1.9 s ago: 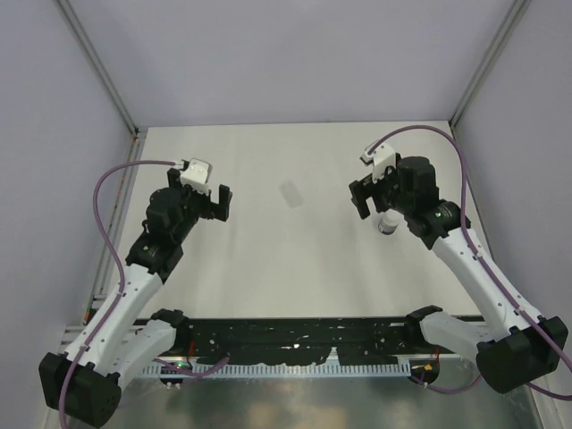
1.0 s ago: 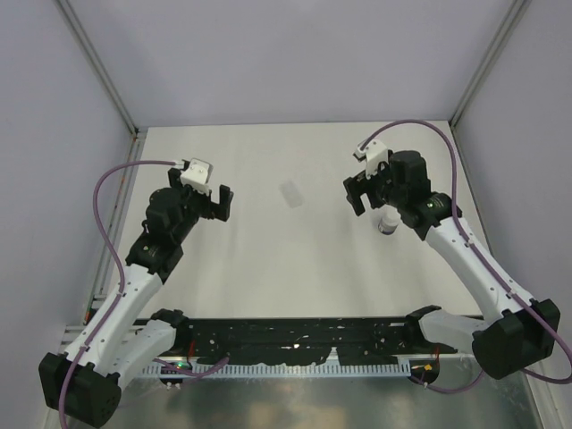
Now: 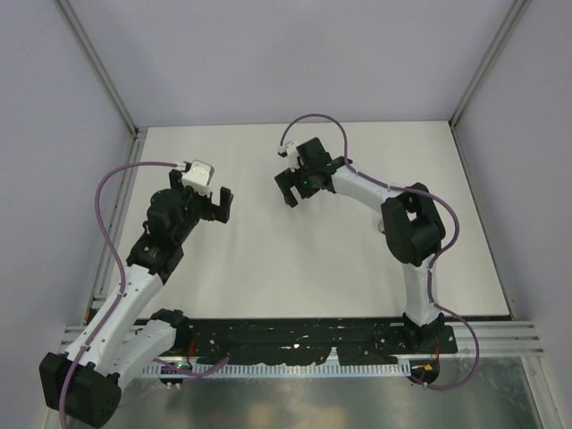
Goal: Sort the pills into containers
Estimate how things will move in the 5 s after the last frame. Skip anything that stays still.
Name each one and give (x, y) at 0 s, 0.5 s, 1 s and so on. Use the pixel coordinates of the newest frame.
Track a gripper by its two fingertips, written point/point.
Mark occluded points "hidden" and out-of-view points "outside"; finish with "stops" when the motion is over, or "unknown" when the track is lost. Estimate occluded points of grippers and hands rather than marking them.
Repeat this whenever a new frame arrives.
clear plastic pill box: (291, 194) (291, 194) hidden (298, 208) (304, 227) (306, 236) stops
robot's left gripper: (199, 182)/(232, 194) (200, 182)/(232, 194) (200, 183)/(232, 195) (223, 193)/(249, 213) (263, 204)/(272, 237) (289, 214)/(290, 248) (298, 221)/(297, 248) (301, 228)/(300, 243) (302, 227)/(301, 241) (304, 225)/(303, 246) (301, 218)/(302, 249)
robot's right gripper: (287, 202)/(308, 187) (288, 210)/(303, 199) (292, 209)/(301, 202) (306, 216)/(312, 204) (318, 244)/(320, 230) (321, 252)/(321, 238) (321, 252)/(321, 238) (322, 253)/(322, 239) (323, 252)/(323, 237) stops

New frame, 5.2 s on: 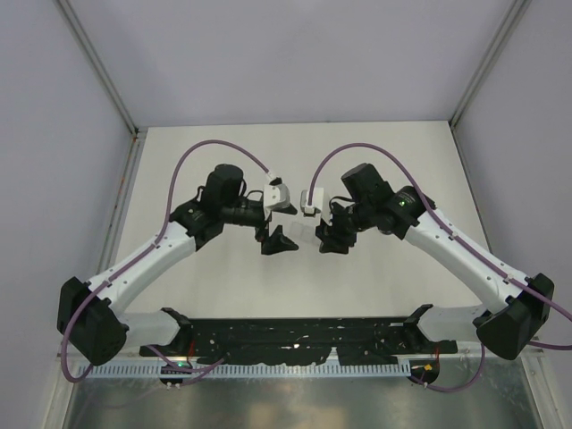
robot's left gripper: (297, 214)/(299, 247) (294, 202)/(301, 235) (290, 187)/(302, 219) (291, 188)/(304, 218) (290, 188)/(304, 217) (256, 181)/(275, 209) (241, 191)/(261, 219) (243, 195)/(262, 224) stops
robot's right gripper: (321, 249)/(322, 235) (321, 250)/(322, 235) (321, 252)/(322, 237) (322, 253)/(323, 238) (323, 254)/(324, 239) (319, 247)/(322, 233) (311, 245)/(315, 233) (315, 247)/(319, 236) (316, 251)/(320, 239) (320, 250)/(329, 229) (361, 211)/(383, 194)

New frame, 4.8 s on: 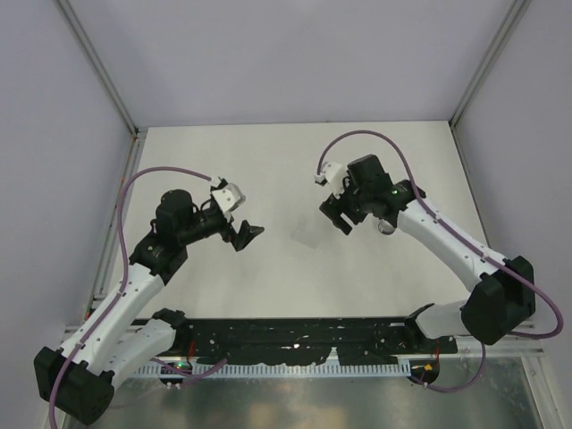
white pill bottle: (388, 223) (388, 223) (388, 223) (388, 223) (385, 222) (350, 211) (307, 206) (294, 211) (290, 214) stops
robot's left gripper: (246, 199)/(264, 227) (245, 199)/(264, 227) (247, 200)/(265, 228) (247, 200)/(265, 228) (247, 201)/(265, 229) (251, 201)/(268, 228) (265, 188)/(279, 218) (284, 200)/(295, 232) (289, 199)/(300, 229) (294, 209)/(299, 225) (290, 208)/(296, 225)
robot's right gripper: (337, 224)/(353, 202) (373, 214)/(398, 200) (381, 228)/(405, 218) (380, 230)/(400, 221) (381, 227)/(396, 221) (349, 217)/(361, 207) (304, 210)/(310, 191) (297, 220)/(301, 203) (293, 223)/(297, 206) (292, 220)/(296, 205) (297, 215)/(306, 192)

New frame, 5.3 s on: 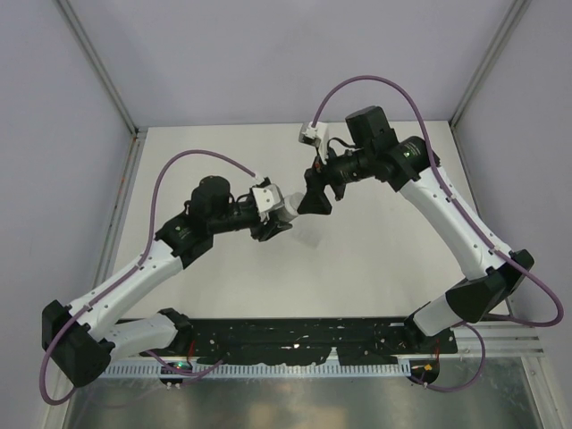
white pill bottle: (287, 210) (287, 210) (287, 209) (287, 215) (284, 235) (279, 216) (276, 199) (277, 195) (282, 213) (287, 244) (287, 244)
white bottle cap: (297, 202) (297, 202) (297, 201) (297, 207) (296, 227) (289, 208) (284, 190) (285, 186) (291, 204) (298, 239) (297, 239)
robot's left gripper: (286, 206)/(292, 224) (286, 208)/(292, 226) (287, 207)/(293, 224) (288, 215)/(293, 233) (291, 242)/(288, 260) (279, 214)/(284, 233) (272, 197)/(281, 214) (270, 191)/(281, 208) (281, 214)/(287, 232) (291, 247)/(287, 266) (290, 243)/(287, 264)
robot's right gripper: (299, 210)/(307, 187) (298, 209)/(303, 192) (296, 211)/(301, 197) (298, 217)/(300, 204) (302, 245)/(295, 212) (300, 236)/(299, 199) (284, 198)/(293, 173) (282, 190)/(286, 181) (291, 214)/(291, 200) (301, 247)/(296, 227) (307, 247)/(300, 210)

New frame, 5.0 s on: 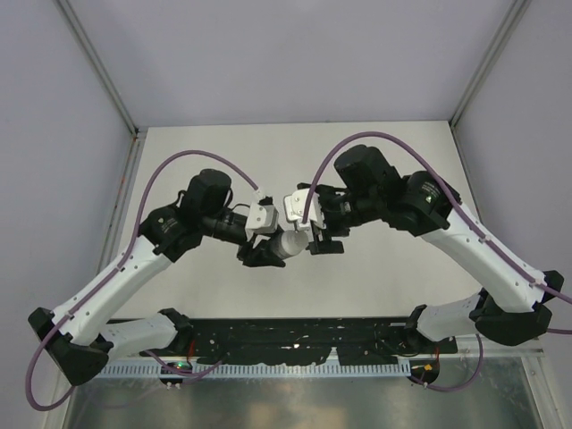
white pill bottle: (287, 245) (281, 218) (275, 194) (273, 183) (273, 183) (273, 186) (280, 210) (288, 230) (287, 228) (282, 218) (274, 203)
white bottle cap: (298, 240) (290, 212) (282, 185) (279, 173) (279, 173) (279, 176) (290, 197) (298, 219) (297, 219) (292, 208) (283, 192)
robot's left gripper: (290, 243)/(287, 263) (277, 205)/(284, 225) (263, 183)/(277, 198) (266, 184)/(280, 197) (266, 184)/(281, 197) (267, 185)/(281, 198) (284, 206)/(290, 223) (294, 236)/(292, 254) (294, 234)/(292, 252) (287, 219)/(289, 238) (277, 204)/(285, 221)
robot's right gripper: (307, 246)/(300, 210) (304, 198)/(312, 165) (287, 167)/(303, 148) (275, 164)/(288, 148) (271, 171)/(280, 160) (272, 172)/(277, 164) (288, 196)/(288, 182) (298, 227)/(293, 209) (302, 230)/(295, 199) (297, 224)/(293, 184) (284, 200)/(289, 167)

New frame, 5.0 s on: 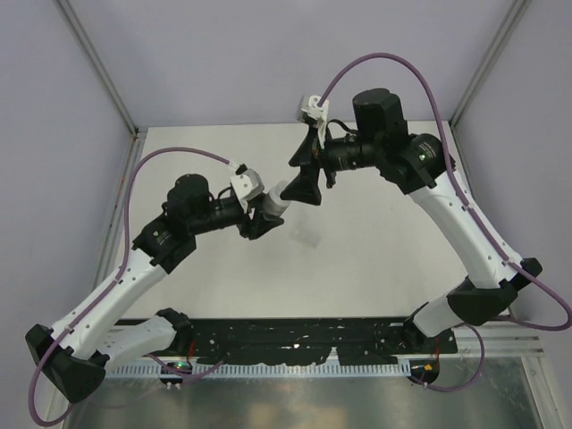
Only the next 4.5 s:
white pill bottle: (273, 202) (271, 198) (274, 203) (283, 229) (279, 225) (273, 219) stops
white bottle cap: (282, 190) (280, 186) (284, 190) (305, 198) (318, 198) hidden hidden hidden hidden (360, 220)
robot's left gripper: (276, 202)/(284, 219) (271, 196)/(281, 212) (274, 202)/(283, 218) (289, 228)/(290, 248) (281, 219)/(285, 239) (274, 215)/(280, 234) stops
robot's right gripper: (281, 195)/(289, 164) (273, 189)/(281, 174) (279, 198)/(281, 186) (301, 210)/(297, 192) (317, 209)/(320, 194) (343, 219)/(351, 209) (356, 229)/(365, 221) (357, 235)/(366, 229) (354, 234)/(367, 227) (352, 234)/(368, 225)

